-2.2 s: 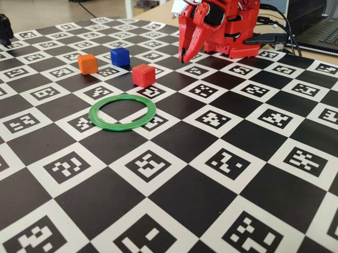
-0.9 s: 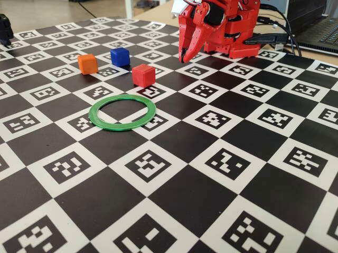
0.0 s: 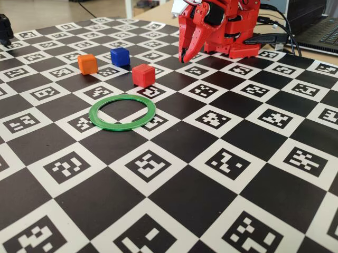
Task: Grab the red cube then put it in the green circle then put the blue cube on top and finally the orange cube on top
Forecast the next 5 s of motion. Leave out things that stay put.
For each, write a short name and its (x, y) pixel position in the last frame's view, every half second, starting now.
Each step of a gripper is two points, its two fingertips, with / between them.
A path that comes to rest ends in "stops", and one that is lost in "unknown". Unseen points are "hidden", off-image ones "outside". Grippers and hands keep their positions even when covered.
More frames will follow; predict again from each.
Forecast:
red robot gripper: (184, 63)/(181, 63) (185, 63)/(182, 63) outside outside (136, 6)/(172, 8) (132, 21)/(169, 22) (126, 50)/(164, 48) (126, 73)/(159, 67) (127, 84)/(158, 75) (129, 86)/(156, 77) (130, 85)/(154, 76)

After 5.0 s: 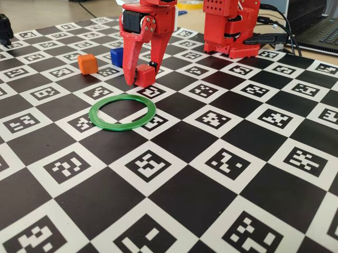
red cube: (144, 76) (146, 75) (152, 66) (150, 46) (144, 20) (140, 26) (131, 50) (130, 76) (129, 95) (126, 101) (123, 103)
red robot gripper: (130, 85)/(154, 76) (136, 84)/(154, 76) (142, 75)/(159, 66) (139, 55)/(159, 47) (131, 29)/(155, 21) (125, 37)/(151, 27) (115, 61)/(142, 51) (115, 87)/(140, 76) (116, 106)/(139, 93) (113, 113)/(135, 100) (108, 115)/(134, 102)

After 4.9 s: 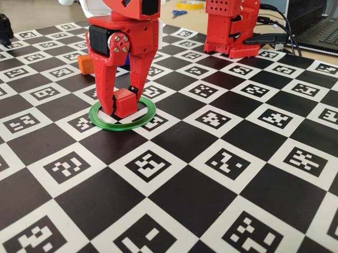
red robot gripper: (110, 115)/(133, 102) (98, 115)/(136, 102) (87, 116)/(138, 102) (81, 84)/(138, 78) (84, 47)/(137, 46) (92, 8)/(136, 9) (91, 0)/(133, 9) (93, 17)/(134, 23) (98, 37)/(135, 38) (100, 51)/(137, 49) (106, 61)/(140, 56)

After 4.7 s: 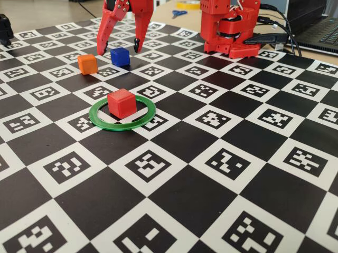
blue cube: (120, 57) (120, 57) (120, 57) (120, 57) (122, 57) (127, 46) (133, 28) (140, 2) (142, 8) (135, 25) (132, 51)
red robot gripper: (101, 55)/(137, 52) (109, 64)/(142, 58) (101, 63)/(134, 59) (106, 65)/(132, 61) (111, 65)/(131, 61) (117, 55)/(136, 50) (123, 37)/(143, 32) (129, 11)/(151, 7) (128, 17)/(152, 13) (121, 36)/(146, 30) (118, 64)/(143, 55)

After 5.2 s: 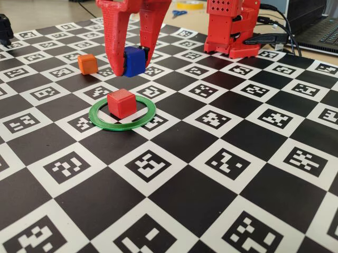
blue cube: (133, 62) (127, 70) (125, 78) (125, 81) (123, 83) stops
red robot gripper: (119, 76)/(144, 65) (113, 83)/(138, 73) (112, 92)/(136, 81) (112, 95)/(136, 84) (110, 96)/(134, 85) (105, 99)/(135, 87) (92, 99)/(138, 88) (84, 94)/(140, 84) (80, 41)/(139, 45) outside outside

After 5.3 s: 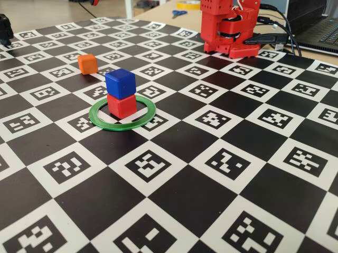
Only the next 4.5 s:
orange cube: (88, 64) (88, 64) (88, 64) (88, 64) (88, 64) (88, 64) (88, 64) (92, 64) (98, 60) (110, 27)
red robot gripper: (38, 0)/(93, 5) (36, 19)/(92, 28) (45, 41)/(98, 44) (50, 58)/(101, 57) (51, 66)/(100, 64) (54, 70)/(102, 67) (69, 73)/(103, 68) (81, 73)/(104, 68) (88, 70)/(110, 64) (98, 37)/(121, 34)

